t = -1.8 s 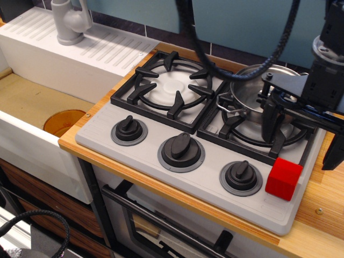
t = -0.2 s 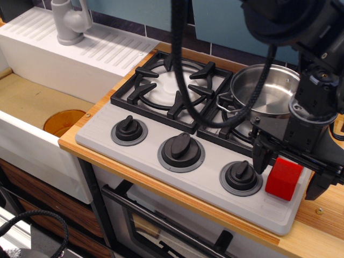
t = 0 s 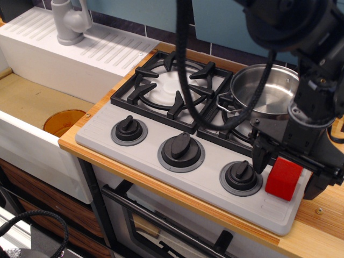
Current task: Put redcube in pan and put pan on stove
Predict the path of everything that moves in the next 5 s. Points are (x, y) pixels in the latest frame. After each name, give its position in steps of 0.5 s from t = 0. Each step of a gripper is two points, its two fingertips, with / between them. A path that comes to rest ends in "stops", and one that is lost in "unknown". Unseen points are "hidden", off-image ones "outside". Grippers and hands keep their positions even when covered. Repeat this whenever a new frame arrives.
red cube: (284, 179) (284, 180) (281, 178) (297, 118) (300, 66) (291, 68) (266, 85) (254, 92) stops
black robot gripper: (258, 173)/(307, 199) (259, 185)/(299, 206) (257, 184)/(292, 203) (271, 125)/(308, 144) (274, 73)/(310, 91) (268, 75)/(300, 93) (264, 73)/(303, 95) (269, 73)/(315, 99) (268, 55)/(312, 82) (226, 45)/(263, 70) (216, 64)/(250, 86)

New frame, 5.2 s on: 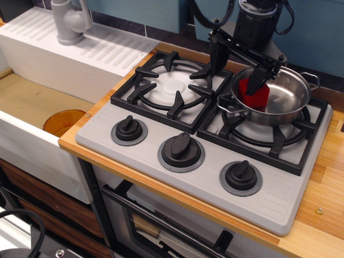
red cube: (254, 92) (254, 93) (255, 96) (251, 104) (261, 109) (269, 102) (288, 75) (256, 52) (222, 49) (209, 62) (196, 74)
steel pan with two handles: (270, 95) (271, 96) (274, 98) (267, 106) (261, 120) (266, 112) (270, 64) (239, 43) (207, 39) (195, 52) (182, 67)
black robot gripper: (215, 74)/(249, 95) (218, 76)/(253, 96) (217, 91)/(251, 110) (209, 102)/(240, 120) (212, 112)/(225, 120) (220, 95)/(232, 101) (230, 43)/(239, 48) (203, 27)/(210, 30) (173, 25)/(180, 28) (163, 38)/(170, 42) (150, 49)/(160, 56)

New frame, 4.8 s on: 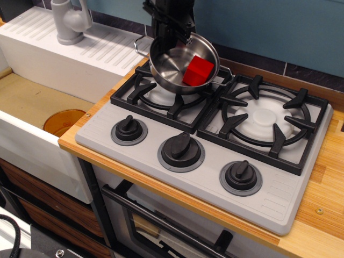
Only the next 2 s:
red cube: (198, 72) (193, 77) (190, 81) stops
steel pan with two handles: (184, 63) (178, 72) (174, 78) stops
black robot gripper: (155, 48)/(162, 52) (144, 51)/(157, 61) (139, 42)/(158, 58) (143, 21)/(168, 41) (146, 16)/(171, 36)

